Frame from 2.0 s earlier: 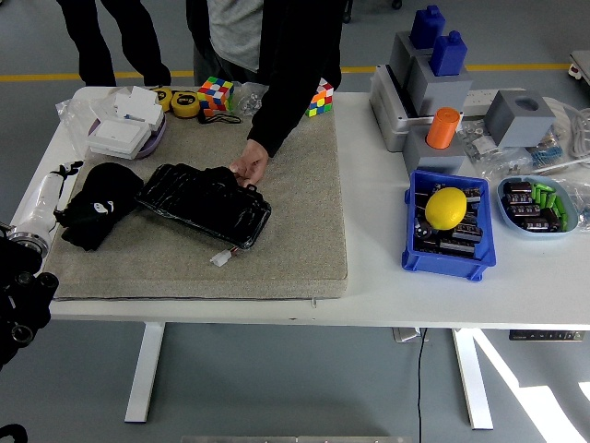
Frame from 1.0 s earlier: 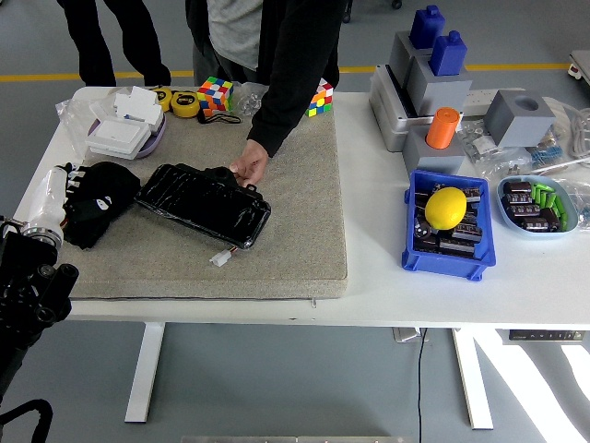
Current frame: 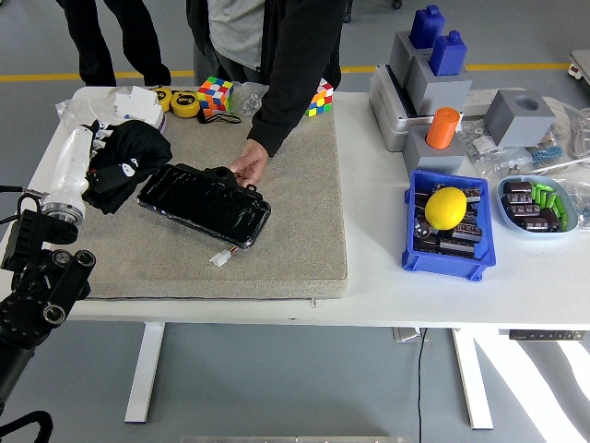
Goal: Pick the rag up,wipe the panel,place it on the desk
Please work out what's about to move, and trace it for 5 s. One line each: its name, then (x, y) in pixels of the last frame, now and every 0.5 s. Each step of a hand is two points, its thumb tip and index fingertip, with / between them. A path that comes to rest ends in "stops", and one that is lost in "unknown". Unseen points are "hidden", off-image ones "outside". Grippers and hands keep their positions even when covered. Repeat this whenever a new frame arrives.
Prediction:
black rag: (125, 165) (136, 179) (158, 183) (200, 199) (236, 217) (253, 221) (230, 211) (191, 191) (148, 180) (136, 179) (174, 186)
left hand (white five-fingered robot hand): (140, 159)/(118, 134) (152, 172)/(132, 148) (173, 175)/(155, 150) (216, 195)/(202, 166) (254, 214)/(241, 181) (273, 220)/(259, 186) (246, 208)/(232, 176) (206, 186)/(189, 158) (162, 173)/(142, 149) (151, 171)/(130, 147) (189, 179)/(170, 153)

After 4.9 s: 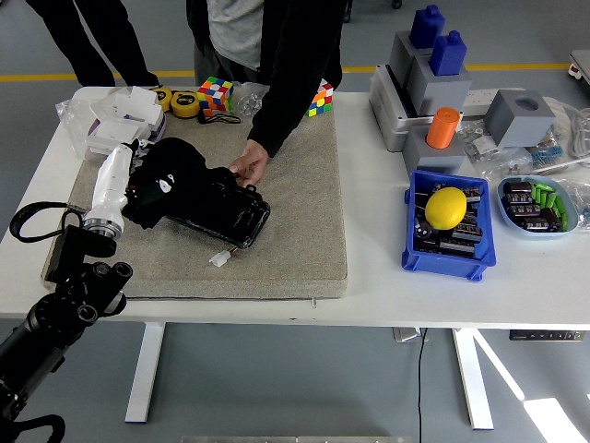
black rag: (162, 181) (220, 206) (245, 216) (213, 199) (155, 177) (137, 179) (146, 183) (204, 197) (245, 220) (213, 204) (154, 183)
left hand (white five-fingered robot hand): (177, 174)/(158, 149) (236, 203)/(222, 172) (261, 214)/(249, 182) (228, 195)/(215, 166) (168, 171)/(149, 146) (152, 171)/(131, 147) (159, 175)/(138, 151) (218, 193)/(203, 164) (262, 218)/(251, 185) (228, 199)/(215, 170) (168, 175)/(149, 152)

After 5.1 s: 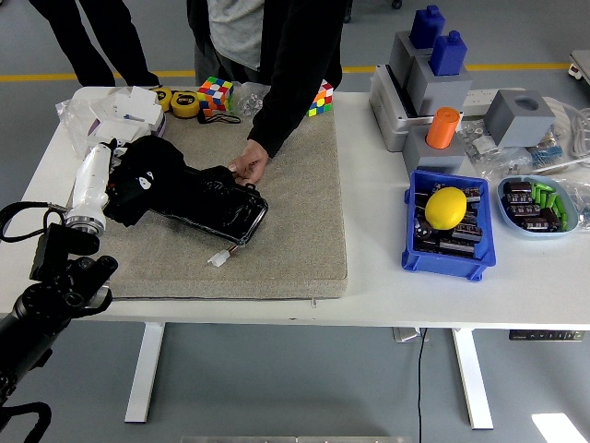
black rag: (142, 179) (100, 178) (87, 209) stops
left hand (white five-fingered robot hand): (156, 171)/(136, 149) (114, 170)/(90, 150) (101, 197)/(78, 178) (111, 194)/(74, 167) (90, 158)/(44, 130) (17, 138)/(0, 136) (5, 141)/(0, 138) (4, 144)/(0, 139) (7, 142)/(0, 138) (11, 139)/(0, 135) (16, 135)/(0, 133)

